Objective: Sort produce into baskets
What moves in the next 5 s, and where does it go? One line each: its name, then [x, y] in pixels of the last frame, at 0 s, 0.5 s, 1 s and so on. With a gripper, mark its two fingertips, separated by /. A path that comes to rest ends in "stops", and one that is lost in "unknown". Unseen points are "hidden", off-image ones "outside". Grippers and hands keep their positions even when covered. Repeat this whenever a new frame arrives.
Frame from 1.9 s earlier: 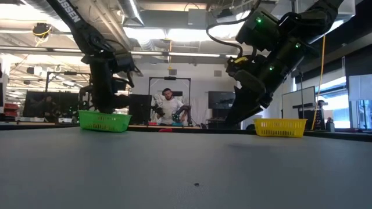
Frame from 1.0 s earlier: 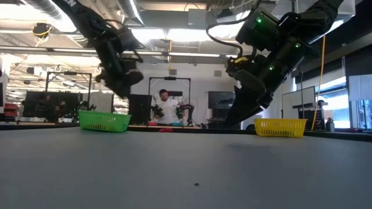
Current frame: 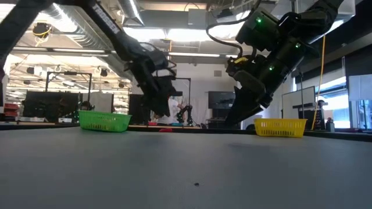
red toy vegetable: [166, 130] [166, 130] [166, 130] [173, 112] [194, 73] [223, 20] [227, 5] [228, 2] [228, 2] hidden hidden
robot's left gripper: [163, 115]/[169, 115] [163, 132]/[167, 132] [163, 134]/[164, 134] [170, 115]/[171, 115] [191, 77]/[191, 77] [214, 34]/[215, 31] [225, 12]/[226, 8] [228, 9]/[229, 5] [228, 9]/[228, 5] [219, 22]/[221, 4] [194, 34]/[193, 16]
robot's right gripper: [227, 123]/[231, 125] [227, 123]/[231, 125] [227, 123]/[231, 124] [227, 120]/[231, 121] [237, 67]/[238, 76] outside/[252, 18] outside/[238, 9] outside/[234, 4] outside outside [338, 0]/[335, 4]

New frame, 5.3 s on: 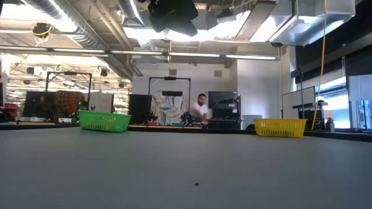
robot's left gripper: [194, 34]/[193, 17] [195, 36]/[196, 22] [195, 36]/[196, 22] [194, 36]/[195, 21] [96, 51]/[82, 35] outside outside outside outside outside outside
robot's right gripper: outside outside outside outside [352, 5]/[337, 31] [284, 26]/[282, 40] [279, 28]/[278, 40] stops

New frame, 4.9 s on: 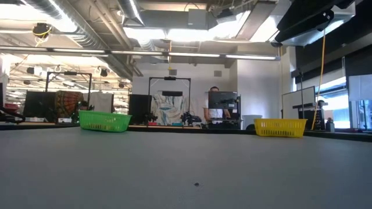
brown toy mushroom: hidden hidden hidden [36, 27] [74, 44] [104, 69] [108, 89] [106, 110] [105, 123] stops
robot's left gripper: outside outside outside outside [75, 34]/[75, 34] [109, 64]/[109, 64] [115, 85]/[115, 85] [113, 94]/[113, 94] [107, 99]/[113, 101] [143, 78]/[148, 77] [135, 66]/[137, 60]
robot's right gripper: [280, 29]/[278, 41] [282, 55]/[279, 62] [284, 61]/[280, 67] [274, 48]/[270, 57] [259, 45]/[259, 53] [241, 90]/[246, 89] [217, 120]/[226, 115] [203, 122]/[214, 120] [200, 126]/[211, 125] [199, 128]/[210, 127] [197, 127]/[208, 127]

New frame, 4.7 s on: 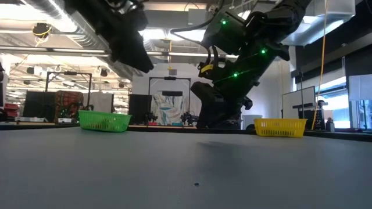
whitish toy vegetable: hidden hidden hidden hidden hidden hidden hidden hidden [117, 80] [114, 90] [111, 111]
robot's left gripper: [149, 72]/[153, 69] [112, 64]/[111, 55] outside outside outside outside outside [23, 104]/[22, 104] [103, 78]/[104, 77] [114, 87]/[115, 87] [109, 99]/[111, 99]
robot's right gripper: [199, 128]/[209, 128] [194, 125]/[205, 126] [193, 127]/[204, 128] [193, 127]/[203, 128] [193, 127]/[203, 128] [189, 124]/[199, 126] [188, 124]/[199, 126] [188, 124]/[199, 127] [188, 125]/[199, 129] [188, 125]/[199, 129] [190, 127]/[202, 131]

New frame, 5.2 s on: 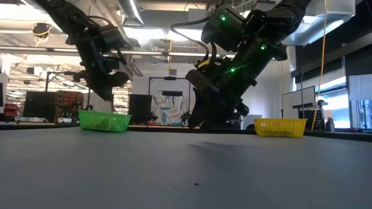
green toy vegetable: hidden hidden hidden hidden hidden hidden hidden [8, 42] [89, 53] [121, 31] [134, 24]
robot's left gripper: [107, 100]/[110, 100] [129, 89]/[133, 87] [123, 70]/[120, 62] [19, 36]/outside outside outside outside outside [88, 58]/[88, 56] [122, 37]/[122, 36] [137, 33]/[136, 31]
robot's right gripper: [191, 127]/[202, 131] [190, 127]/[201, 130] [189, 126]/[201, 130] [189, 126]/[201, 130] [189, 126]/[201, 130] [189, 126]/[201, 130] [189, 126]/[201, 130] [189, 126]/[201, 130] [189, 126]/[201, 130] [156, 74]/[164, 85] [135, 8]/[144, 26]

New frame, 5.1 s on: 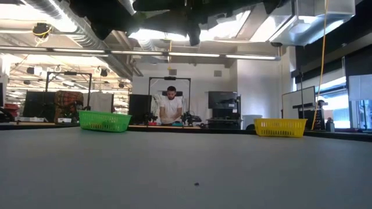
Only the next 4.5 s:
green toy vegetable: [136, 23] [136, 24] [182, 19] [250, 6] hidden hidden hidden hidden hidden hidden
robot's left gripper: [138, 29]/[137, 27] [137, 30]/[136, 28] [134, 39]/[131, 28] [133, 46]/[130, 36] [128, 56]/[126, 47] [128, 56]/[127, 46] [106, 44]/[95, 25] outside outside outside
robot's right gripper: [135, 8]/[143, 26] [138, 15]/[139, 16] outside/[162, 1] outside outside outside outside outside/[279, 1] [261, 46]/[262, 45] [262, 55]/[262, 54]

